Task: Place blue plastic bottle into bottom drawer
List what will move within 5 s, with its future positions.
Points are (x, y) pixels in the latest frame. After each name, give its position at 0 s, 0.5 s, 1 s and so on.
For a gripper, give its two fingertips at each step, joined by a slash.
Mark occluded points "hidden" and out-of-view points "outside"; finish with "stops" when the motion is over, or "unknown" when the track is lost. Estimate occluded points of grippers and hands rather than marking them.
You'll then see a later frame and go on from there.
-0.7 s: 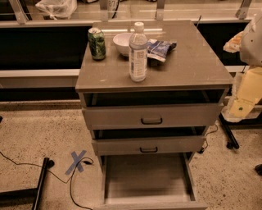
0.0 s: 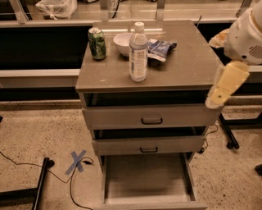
clear plastic bottle with blue and white label: (138, 54) (138, 54) (138, 54) (138, 54) (138, 53) (142, 52) (154, 51) (177, 49) (184, 74) (185, 102) (185, 112)
robot gripper with yellow fingers: (212, 105)/(210, 43) (182, 78)/(192, 28) (153, 51)/(174, 12) (136, 48)/(154, 16) (128, 46)/(139, 25) (129, 45)/(134, 31) (144, 43)/(150, 31) (166, 44)/(172, 29) (171, 72)/(175, 55) (171, 101)/(173, 84) (172, 111)/(175, 95)

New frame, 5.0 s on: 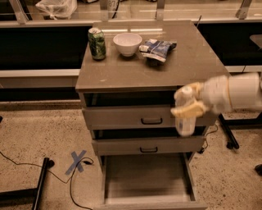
clear plastic bottle with blue and white label: (185, 112) (185, 132) (185, 152) (179, 158) (169, 168) (168, 172) (166, 175) (162, 173) (158, 171) (160, 173) (163, 175)
robot gripper with yellow fingers: (172, 111)/(175, 95) (174, 130)/(177, 115) (176, 149)/(179, 135) (172, 155)/(174, 142) (165, 167)/(166, 154) (164, 171)/(164, 157) (162, 174)/(163, 161) (157, 174)/(158, 161) (152, 174)/(153, 161) (154, 176)/(155, 163) (159, 178)/(159, 165)

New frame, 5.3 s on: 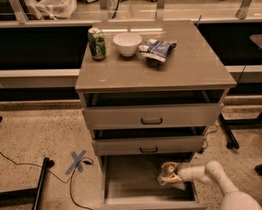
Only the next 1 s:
robot gripper with yellow fingers: (162, 179)/(162, 166) (163, 184)/(164, 161) (165, 189)/(166, 156)

